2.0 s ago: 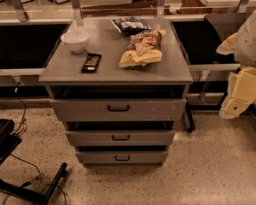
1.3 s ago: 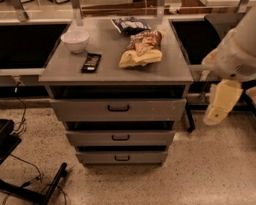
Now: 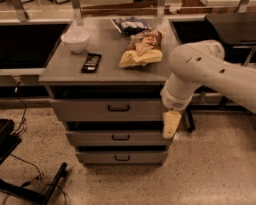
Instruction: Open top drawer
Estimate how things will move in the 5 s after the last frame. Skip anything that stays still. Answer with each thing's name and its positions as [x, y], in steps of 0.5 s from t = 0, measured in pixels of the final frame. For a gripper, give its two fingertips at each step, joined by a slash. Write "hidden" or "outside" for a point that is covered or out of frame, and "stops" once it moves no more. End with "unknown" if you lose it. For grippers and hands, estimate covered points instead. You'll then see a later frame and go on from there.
gray drawer with black handle: [118, 106] [118, 106] [118, 107] [118, 109] [118, 111] [117, 113] [117, 116] [117, 118] [117, 120] [117, 123] [116, 127]
robot gripper with yellow fingers: [168, 137]/[162, 94] [161, 135]/[156, 96] [160, 131]/[157, 101] [163, 126]/[160, 107] [165, 121]/[163, 114] [167, 123]/[165, 117] [169, 125]/[168, 119] [173, 130]/[171, 123] [177, 134]/[175, 127] [183, 139]/[180, 133] [191, 147]/[188, 141]

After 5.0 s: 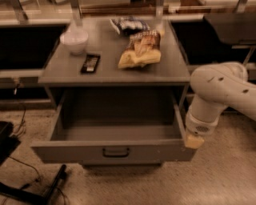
gray drawer with black handle: [116, 127] [117, 126] [117, 126] [117, 126] [117, 126] [117, 126] [117, 126] [117, 127] [116, 128] [115, 134] [115, 139]
robot gripper with yellow fingers: [191, 147]/[188, 141] [212, 168]/[207, 160] [212, 169]/[207, 161] [190, 160]/[185, 141] [166, 165]/[160, 117] [160, 166]/[156, 120] [161, 166]/[158, 121] [163, 169]/[159, 128] [168, 176]/[165, 147] [172, 175]/[170, 164] [175, 179]/[172, 168]

